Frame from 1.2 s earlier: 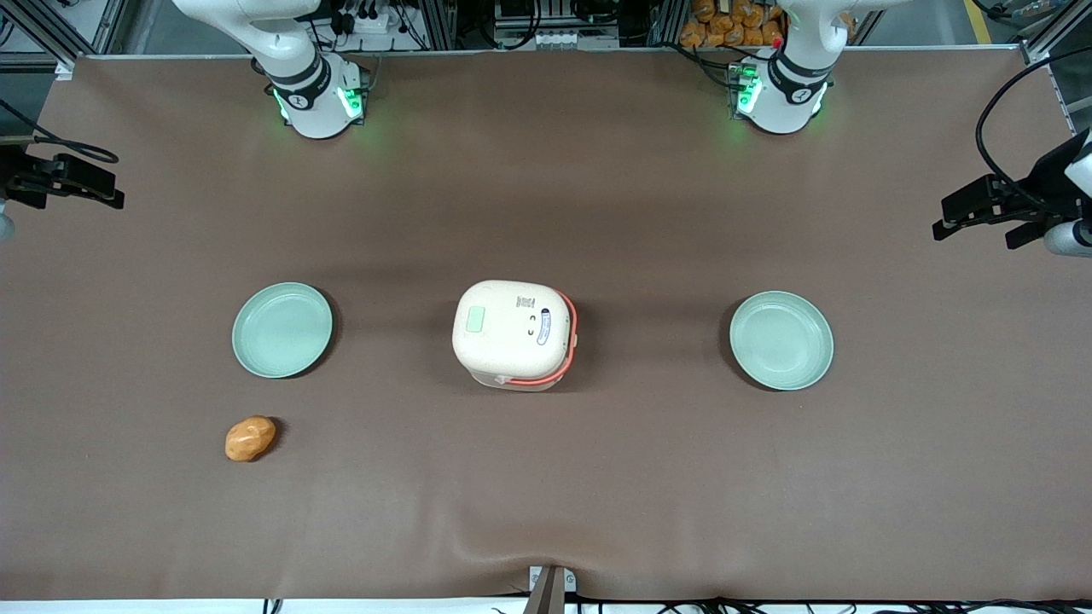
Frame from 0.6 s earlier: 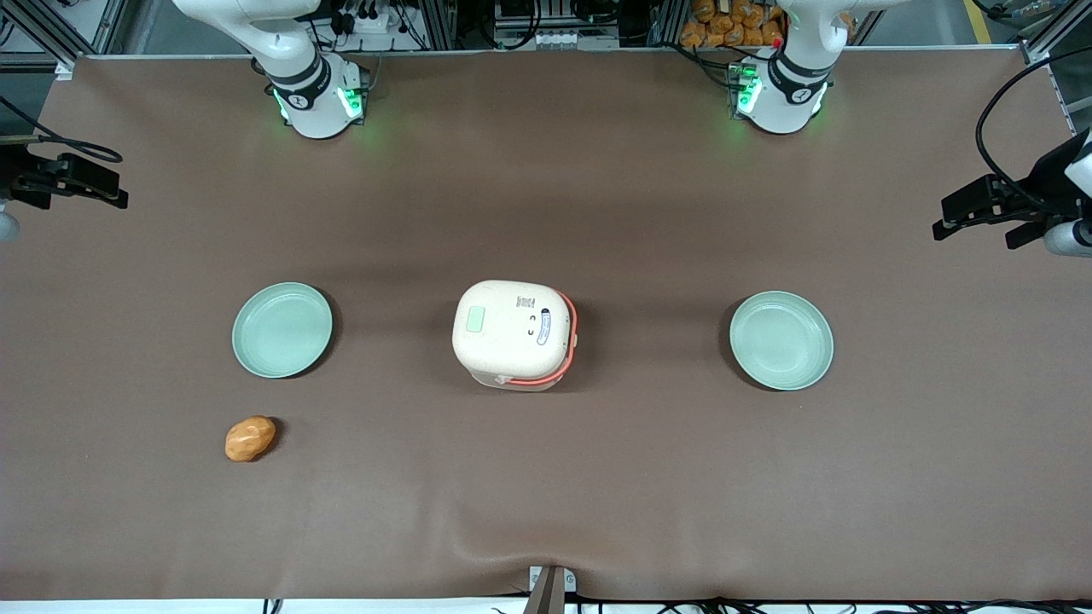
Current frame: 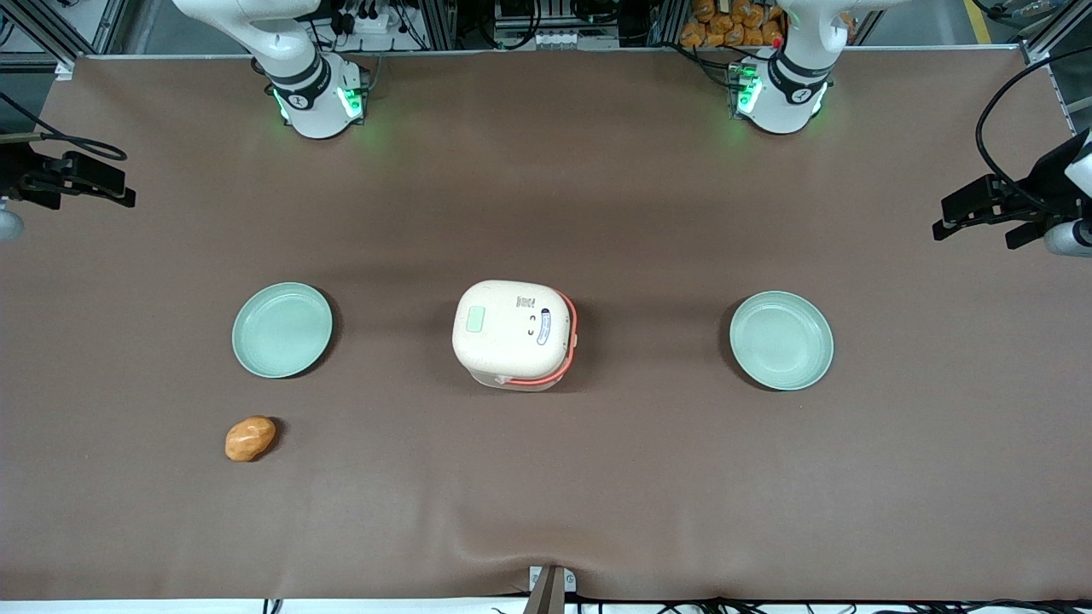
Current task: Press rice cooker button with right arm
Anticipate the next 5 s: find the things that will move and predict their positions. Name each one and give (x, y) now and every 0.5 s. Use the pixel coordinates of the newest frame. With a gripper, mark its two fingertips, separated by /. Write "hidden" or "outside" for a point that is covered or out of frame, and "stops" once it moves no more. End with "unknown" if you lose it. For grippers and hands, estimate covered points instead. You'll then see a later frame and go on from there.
white rice cooker lid: (512, 327) (512, 327) (512, 327) (512, 327) (512, 327) (512, 327) (512, 327) (512, 327) (512, 327) (522, 324) (538, 319)
gripper: (63, 202)/(132, 200) (79, 204)/(148, 199) (191, 234)/(258, 224) (371, 265)/(384, 263) (443, 305)/(443, 305) (467, 325)/(468, 325) (474, 323)/(474, 323) (477, 323)/(477, 323) (475, 323)/(476, 323) (467, 311)/(484, 309) (425, 289)/(474, 284)

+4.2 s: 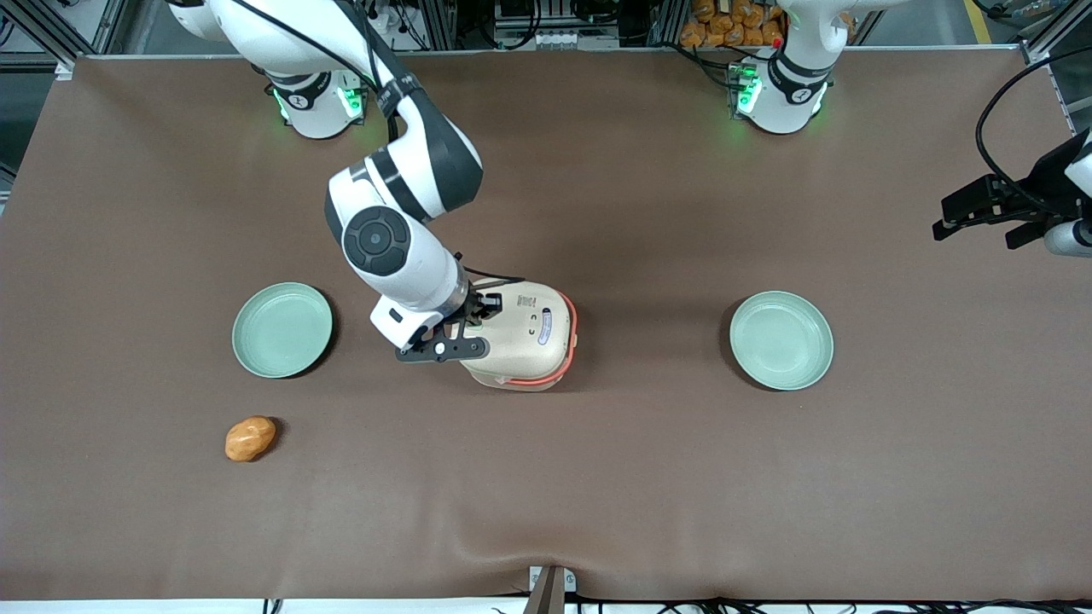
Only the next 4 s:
white rice cooker lid: (512, 327) (528, 322) (543, 317) (556, 312) stops
gripper: (473, 320)/(479, 319) (461, 303)/(483, 301) (405, 285)/(464, 280) (310, 260)/(374, 258) (159, 232)/(226, 231) (104, 223)/(171, 230) (92, 225)/(160, 232) (69, 219)/(135, 229) (73, 218)/(139, 226)

